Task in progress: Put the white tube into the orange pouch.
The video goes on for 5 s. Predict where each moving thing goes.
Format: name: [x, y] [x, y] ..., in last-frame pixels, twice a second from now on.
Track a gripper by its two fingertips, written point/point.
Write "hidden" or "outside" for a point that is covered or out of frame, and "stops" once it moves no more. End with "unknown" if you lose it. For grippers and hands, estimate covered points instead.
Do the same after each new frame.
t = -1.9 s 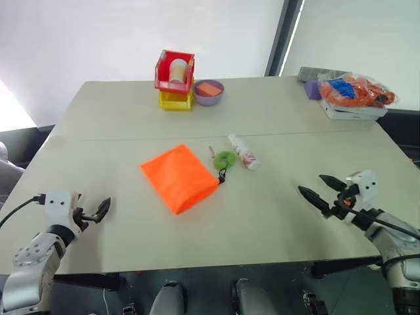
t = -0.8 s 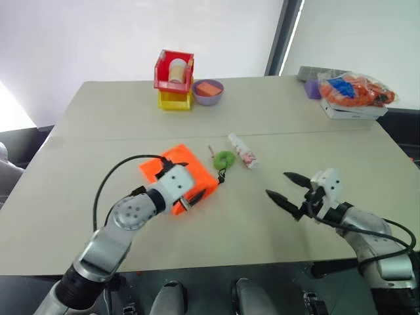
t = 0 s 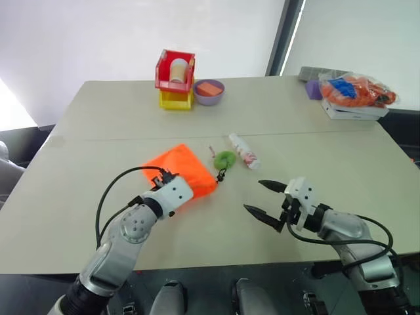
white tube: [244, 152] [244, 152] [244, 152] [243, 151] [255, 147] [232, 176] [213, 190] [196, 178] hidden [187, 184] [185, 187]
green drawstring ring: [224, 160] [223, 161] [223, 161] [223, 161] [223, 161] [223, 161] [223, 162] [221, 163] [223, 164] [220, 166] [217, 170]
left gripper: [179, 176]/[187, 196] [179, 180]/[183, 182] [179, 179]/[183, 181] [180, 179]/[184, 181] [182, 178]/[186, 180] [185, 176]/[189, 179] [188, 176]/[192, 179] [195, 180]/[198, 183] [196, 182]/[198, 185] [180, 194]/[183, 197] [171, 195]/[179, 203]
right gripper: [243, 205]/[258, 181] [247, 169]/[268, 157] [239, 158]/[261, 152] [241, 157]/[254, 154] [255, 157]/[266, 152] [236, 188]/[248, 179] [219, 201]/[229, 190] [200, 188]/[208, 180] [195, 185]/[204, 176] [205, 200]/[219, 178] [209, 176]/[227, 164]

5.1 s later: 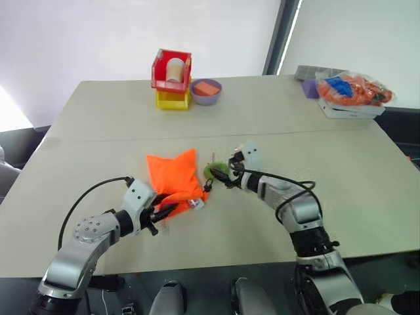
orange drawstring pouch: [175, 183] [178, 181] stops
green drawstring ring: [217, 171] [219, 172] [241, 138] [241, 142] [246, 166] [246, 167] [247, 167] [247, 167] [247, 167] [248, 166] [249, 159]
left gripper: [170, 194]/[178, 203] [158, 174]/[175, 186] [156, 157]/[175, 167] [165, 158]/[184, 171] [169, 169]/[187, 183] [165, 168]/[183, 184] [159, 169]/[177, 186] [159, 170]/[177, 187] [160, 170]/[178, 187] [161, 170]/[180, 187] [166, 170]/[184, 189]
right gripper: [210, 169]/[228, 160] [221, 169]/[227, 167] [245, 135]/[250, 133] [245, 140]/[250, 138] [240, 177]/[243, 172] [222, 201]/[224, 198] [207, 192]/[211, 189] [222, 205]/[225, 201] [220, 201]/[222, 197] [227, 200]/[233, 190] [239, 177]/[244, 170]

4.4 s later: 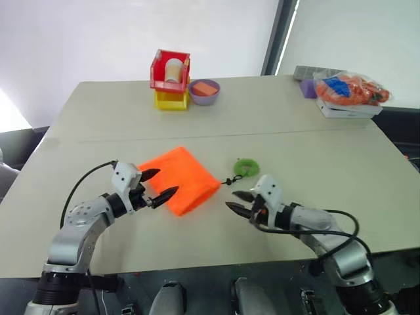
green drawstring ring: [247, 167] [249, 160] [250, 152] [245, 142] [240, 136] [242, 136] [241, 135] [240, 135] [238, 136] [244, 137] [272, 139]
left gripper: [161, 170]/[179, 187] [166, 170]/[183, 189] [170, 171]/[187, 190] [188, 158]/[203, 180] [215, 152]/[231, 179] [213, 152]/[232, 174] [218, 150]/[235, 168] [222, 149]/[237, 164] [221, 153]/[234, 164] [221, 163]/[226, 167] [205, 186]/[210, 191]
right gripper: [225, 203]/[232, 192] [237, 180]/[243, 173] [249, 157]/[254, 153] [248, 141]/[252, 139] [244, 135]/[249, 133] [245, 135]/[250, 133] [244, 135]/[248, 133] [243, 135]/[247, 133] [241, 135]/[246, 133] [247, 137]/[251, 134] [272, 142]/[277, 137]

